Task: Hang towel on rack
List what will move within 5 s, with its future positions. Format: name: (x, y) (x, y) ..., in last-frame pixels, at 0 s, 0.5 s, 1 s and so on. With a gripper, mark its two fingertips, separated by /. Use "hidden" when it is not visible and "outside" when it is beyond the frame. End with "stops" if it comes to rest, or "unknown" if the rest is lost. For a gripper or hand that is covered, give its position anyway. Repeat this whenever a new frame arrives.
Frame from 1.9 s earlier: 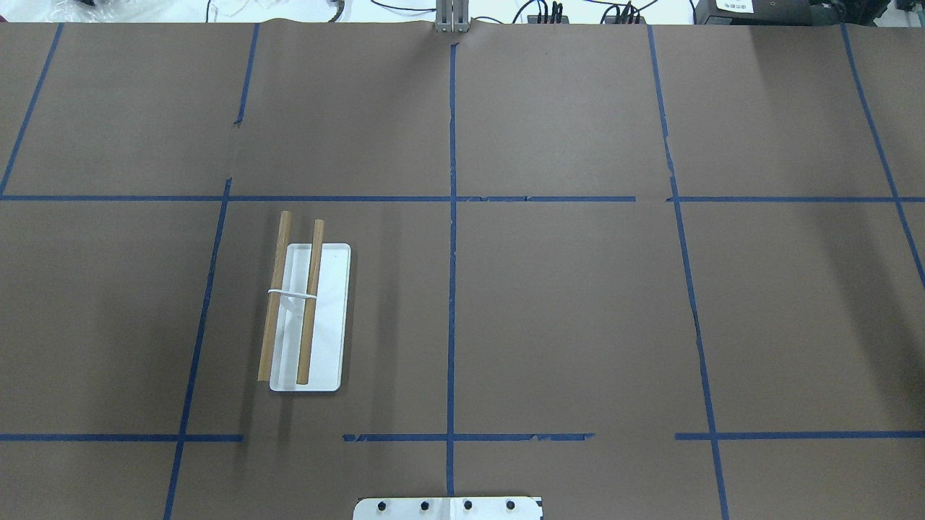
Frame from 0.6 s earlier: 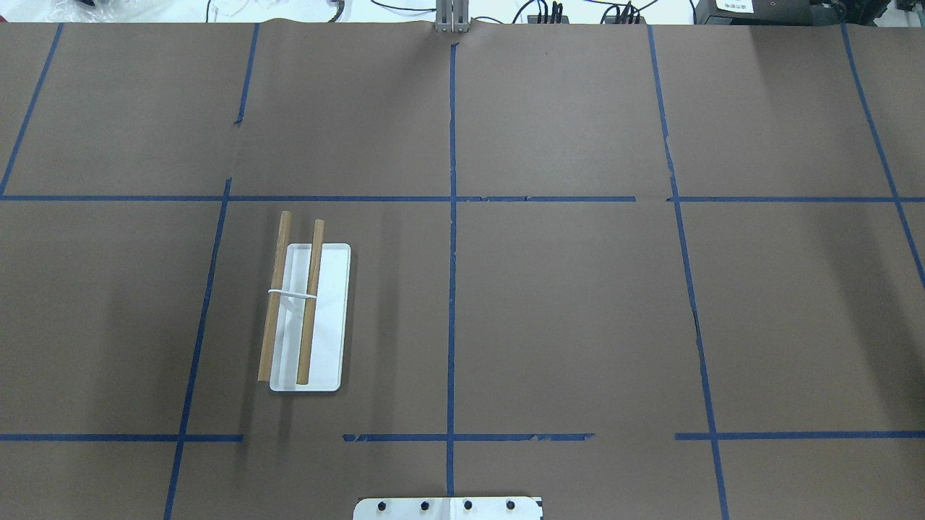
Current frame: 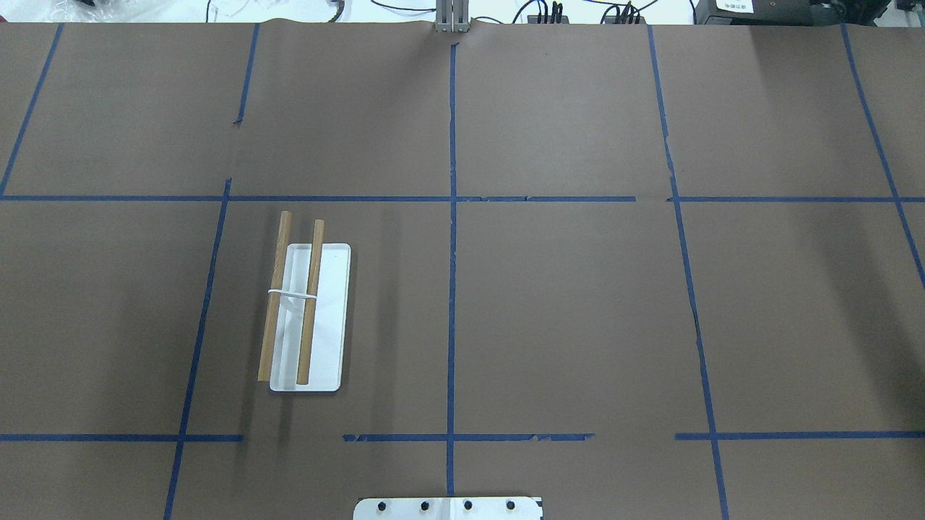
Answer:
purple towel: hidden hidden hidden hidden hidden hidden hidden hidden (902, 207) (810, 213) (666, 224)
robot's left gripper: outside outside outside outside outside outside outside outside outside (83, 163)/(121, 162) (242, 165)/(285, 145)
robot's right gripper: outside outside outside outside outside outside outside outside outside (858, 154)/(860, 155) (709, 172)/(710, 172)

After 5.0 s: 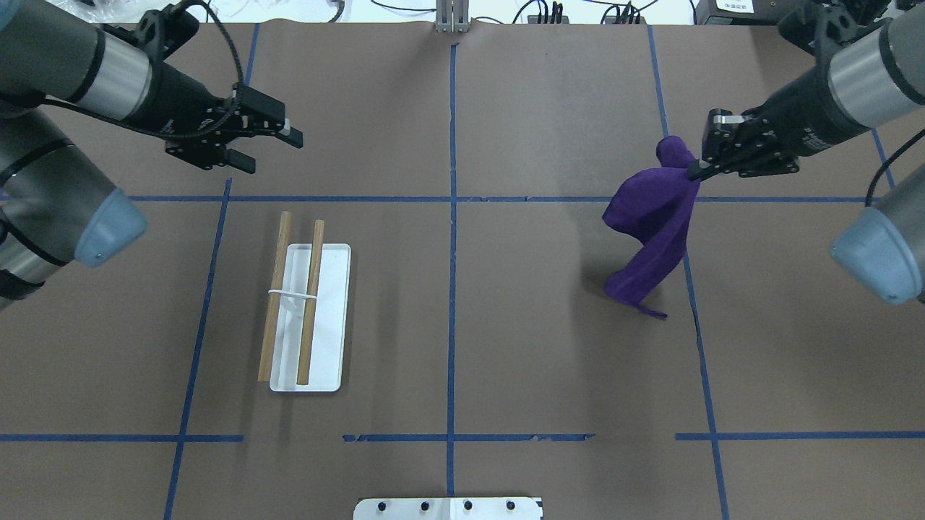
purple towel: (652, 225) (556, 248) (508, 272) (488, 282) (484, 286) (484, 286) (484, 285) (466, 288) (417, 296) (369, 302) (331, 284)
robot's left gripper: (255, 166)/(299, 144) (365, 162)/(411, 125) (437, 168)/(487, 130) (454, 180)/(507, 142) (460, 205)/(509, 173) (477, 216)/(510, 195) (490, 205)/(491, 204) (487, 203)/(489, 202) (427, 227)/(429, 226) (336, 228)/(338, 227) (212, 229)/(213, 229)
robot's right gripper: (695, 173)/(696, 174) (564, 203)/(566, 204) (500, 232)/(501, 233) (484, 239)/(486, 240) (485, 239)/(487, 240) (486, 238)/(487, 238) (492, 234)/(494, 235) (489, 222)/(522, 235) (553, 213)/(616, 242) (602, 202)/(662, 233) (638, 190)/(697, 219)

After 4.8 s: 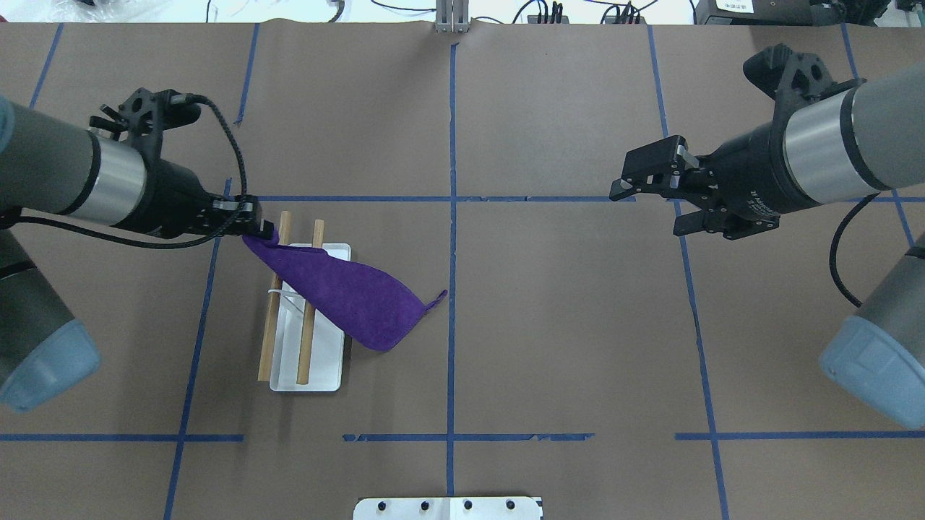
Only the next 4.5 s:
purple towel: (350, 293) (312, 274) (300, 266) (308, 269) (315, 270) stops
robot's left gripper: (269, 230)/(270, 230) (188, 227)/(190, 228) (178, 229)/(183, 230) (132, 210)/(167, 219) (4, 172)/(54, 194) outside outside outside outside outside
robot's right gripper: (617, 194)/(677, 225) (652, 186)/(711, 213) (660, 182)/(719, 209) (723, 190)/(783, 206) (856, 178)/(915, 179) outside outside outside outside outside

